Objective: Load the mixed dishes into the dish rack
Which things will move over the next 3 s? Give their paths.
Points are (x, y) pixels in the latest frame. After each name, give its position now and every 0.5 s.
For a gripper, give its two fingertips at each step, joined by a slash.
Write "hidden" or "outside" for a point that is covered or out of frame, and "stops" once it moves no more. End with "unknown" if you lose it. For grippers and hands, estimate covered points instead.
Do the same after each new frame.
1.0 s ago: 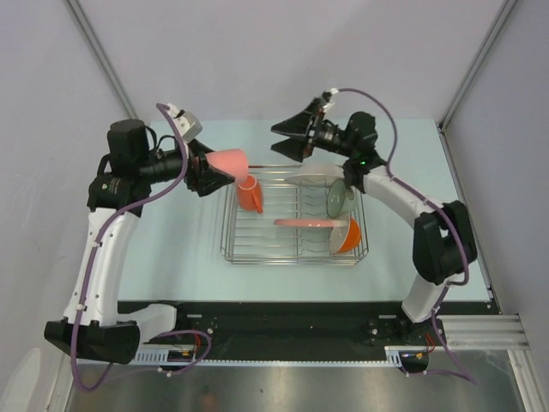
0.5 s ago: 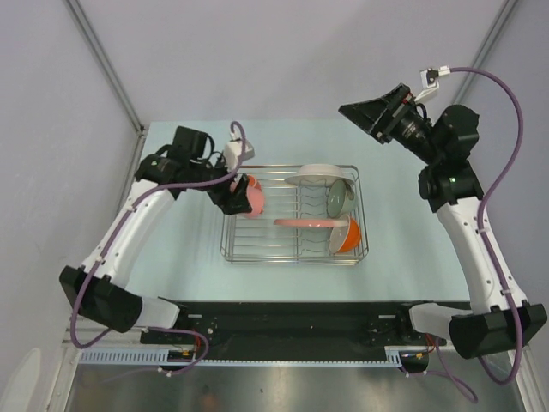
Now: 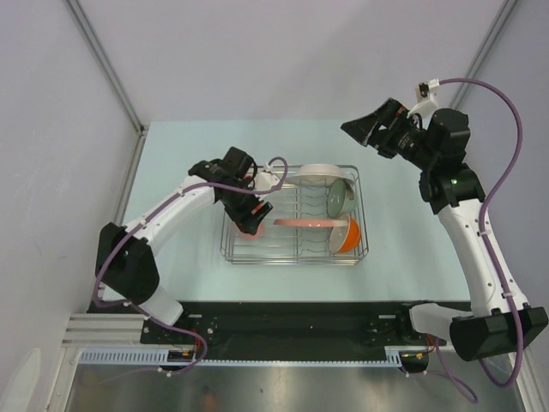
robot's left gripper: (243, 216)/(255, 232) (242, 219)/(254, 235) (246, 221)/(257, 237) (241, 217)/(257, 238) (233, 212)/(250, 235) (192, 169)/(221, 189) (179, 187)/(207, 202)
robot's right gripper: (344, 125)/(363, 134) (351, 131)/(370, 142) (353, 133)/(372, 144) (354, 134)/(372, 145) (354, 135)/(374, 146) (355, 162)/(385, 167) (363, 173)/(395, 177)

